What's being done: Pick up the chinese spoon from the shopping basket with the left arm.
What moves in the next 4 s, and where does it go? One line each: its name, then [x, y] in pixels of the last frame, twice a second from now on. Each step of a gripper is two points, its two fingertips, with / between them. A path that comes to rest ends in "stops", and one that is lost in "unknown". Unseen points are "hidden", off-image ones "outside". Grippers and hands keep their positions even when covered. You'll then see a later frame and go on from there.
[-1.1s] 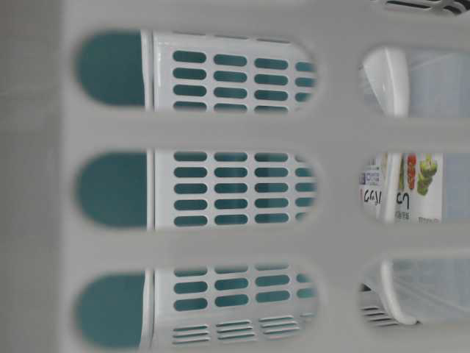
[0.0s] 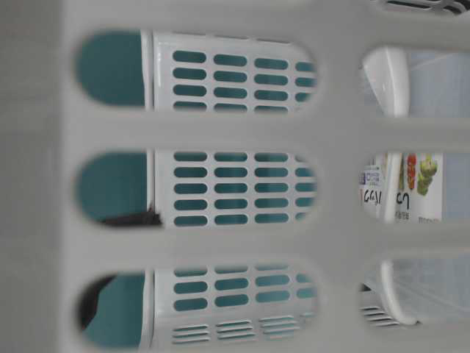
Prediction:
white chinese spoon: [388, 169] [388, 169] [388, 169] [376, 168] [288, 158] hidden hidden hidden [68, 175]
black robot gripper: [162, 221]/[151, 239] [275, 191]/[259, 209] [428, 173]/[411, 193] [432, 174]/[416, 179] [322, 165]/[312, 169] outside outside [88, 176]/[82, 174] [97, 176]/[91, 172]

